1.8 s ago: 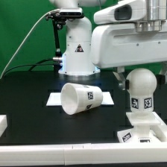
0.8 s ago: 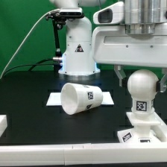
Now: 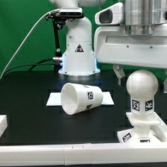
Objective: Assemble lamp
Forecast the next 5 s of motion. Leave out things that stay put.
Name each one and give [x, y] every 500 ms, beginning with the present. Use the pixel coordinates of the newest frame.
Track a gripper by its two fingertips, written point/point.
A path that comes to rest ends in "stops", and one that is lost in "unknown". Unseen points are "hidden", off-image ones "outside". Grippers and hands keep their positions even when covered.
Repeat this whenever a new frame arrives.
white light bulb: [142, 92] [143, 92] [144, 92] [145, 92] [146, 93] [143, 93] [144, 93] stops
gripper: [127, 85]/[159, 91] [125, 88]/[162, 88] [130, 89]/[159, 87] [131, 87]/[161, 90] [138, 86]/[156, 93] [129, 88]/[162, 91] [126, 90]/[163, 89] [134, 91]/[161, 86] [134, 94]/[156, 87] [134, 93]/[158, 89] [128, 92]/[159, 92]

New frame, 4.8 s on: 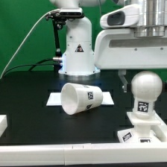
white light bulb: [146, 93] [144, 93] [143, 94] [144, 94] [144, 94] [145, 94] [144, 95] [145, 95] [144, 95] stops
gripper: [133, 91]/[163, 91] [127, 92]/[157, 93] [136, 91]/[149, 95] [135, 91]/[153, 95] [130, 90]/[162, 90] [132, 89]/[166, 86] [128, 93]/[156, 88] [131, 96]/[155, 90] [132, 95]/[154, 92] [128, 93]/[158, 95] [129, 92]/[155, 95]

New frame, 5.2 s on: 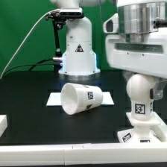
gripper: [134, 91]/[154, 97] [141, 91]/[154, 98] [132, 90]/[165, 92] [131, 90]/[166, 87] [130, 92]/[161, 87] [139, 96]/[151, 90] [141, 95]/[145, 88] [137, 94]/[149, 90] [131, 93]/[156, 92] [129, 92]/[159, 93] [129, 92]/[158, 95]

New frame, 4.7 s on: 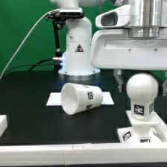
gripper: [127, 92]/[158, 93] [132, 92]/[160, 95] [135, 92]/[155, 97] [145, 91]/[149, 98] [146, 90]/[150, 98] [150, 68]/[161, 73] [149, 70]/[161, 75] [131, 60]/[146, 62] [128, 61]/[144, 63] [91, 69]/[110, 69] [87, 72]/[107, 71]

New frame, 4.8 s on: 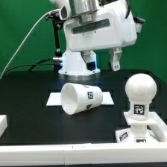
white lamp shade: [81, 98] [81, 98] [81, 98] [81, 98] [81, 98] [81, 98] [81, 98] [86, 97] [85, 96] [82, 95] [80, 98]
gripper: [93, 70]/[113, 70] [71, 78]/[88, 77] [67, 80]/[83, 80] [65, 83]/[78, 86] [65, 90]/[78, 95] [75, 97]/[89, 103] [78, 100]/[86, 103] [81, 101]/[82, 102] [81, 101]/[81, 102] [71, 99]/[71, 99] [66, 101]/[66, 102]

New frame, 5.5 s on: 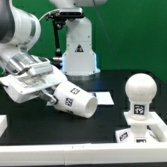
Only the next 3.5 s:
white lamp shade: [75, 100] [69, 103] [62, 105] [58, 105] [53, 106] stops
gripper: [57, 102]/[56, 103] [50, 102]/[49, 103] [48, 101]/[46, 101] [54, 101]/[39, 101] [59, 102]/[34, 101] [59, 102]/[34, 101] [56, 98]/[31, 96] [49, 87]/[24, 84]

